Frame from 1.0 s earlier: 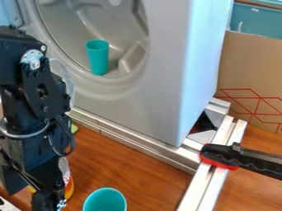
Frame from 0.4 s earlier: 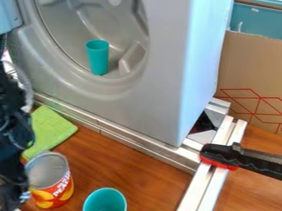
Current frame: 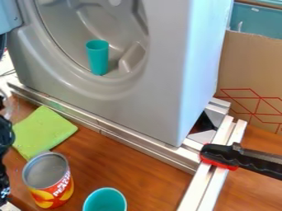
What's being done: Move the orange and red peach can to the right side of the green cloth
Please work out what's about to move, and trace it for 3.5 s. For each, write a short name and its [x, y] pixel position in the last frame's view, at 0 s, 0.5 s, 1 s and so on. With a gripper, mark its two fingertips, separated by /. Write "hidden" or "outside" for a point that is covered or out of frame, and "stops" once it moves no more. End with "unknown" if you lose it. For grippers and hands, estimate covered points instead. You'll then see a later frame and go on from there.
orange and red peach can: [49, 180] [49, 180] [49, 180] [55, 172] [67, 161] [80, 149] [84, 147] [86, 147]
black robot gripper: outside outside [20, 200]/[0, 181] [32, 198]/[11, 181] [48, 183]/[28, 167] [65, 167]/[46, 153] [40, 162]/[25, 148] [12, 161]/[0, 147]

